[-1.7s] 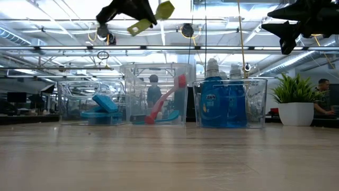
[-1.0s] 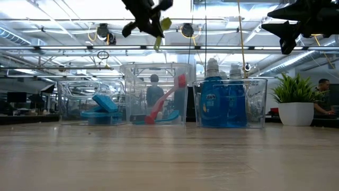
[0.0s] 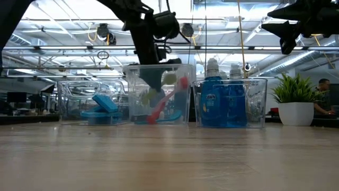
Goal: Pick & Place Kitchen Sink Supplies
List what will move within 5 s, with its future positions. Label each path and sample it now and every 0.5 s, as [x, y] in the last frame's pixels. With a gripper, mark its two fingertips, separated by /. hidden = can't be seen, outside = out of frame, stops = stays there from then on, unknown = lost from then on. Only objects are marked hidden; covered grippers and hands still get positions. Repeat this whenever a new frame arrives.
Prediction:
yellow-green dish brush: [158, 89] [157, 93] [157, 98] [156, 106] [154, 110] [154, 110] [154, 110] [154, 110] [154, 110] [156, 110] [158, 110]
clear bin with dish soap bottles: [230, 103] [233, 103] [237, 103] stops
robot's left gripper: [158, 90]/[159, 90] [154, 98]/[155, 98] [153, 101]/[156, 101] [155, 87]/[158, 87] [156, 84]/[163, 82] [152, 61]/[165, 55] [135, 41]/[146, 34] [115, 71]/[130, 67] [115, 79]/[130, 75] [119, 80]/[134, 75] [126, 79]/[141, 70]

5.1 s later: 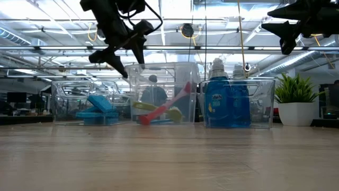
clear bin with blue sponges: [90, 103] [90, 103] [90, 103] [90, 103] [90, 103] [95, 103] [99, 103] stops
robot's left gripper: [128, 77]/[143, 69] [133, 73]/[148, 63] [120, 63]/[135, 54] [68, 72]/[85, 73] [51, 90]/[69, 90] [65, 96]/[83, 93] [63, 94]/[82, 91] [71, 69]/[85, 60] [93, 22]/[97, 7] [82, 22]/[84, 7] [73, 28]/[73, 12]

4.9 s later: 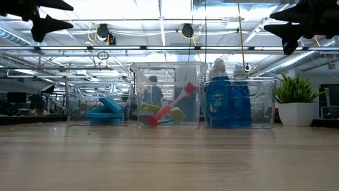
robot's left gripper: [75, 25]/[74, 9] [75, 39]/[75, 23] [81, 45]/[75, 28] [76, 57]/[71, 44] [75, 62]/[71, 51] stops
robot's right gripper: [264, 26]/[260, 35] [259, 37]/[255, 45] [261, 36]/[255, 44] [259, 51]/[255, 59] [259, 50]/[254, 57] stops

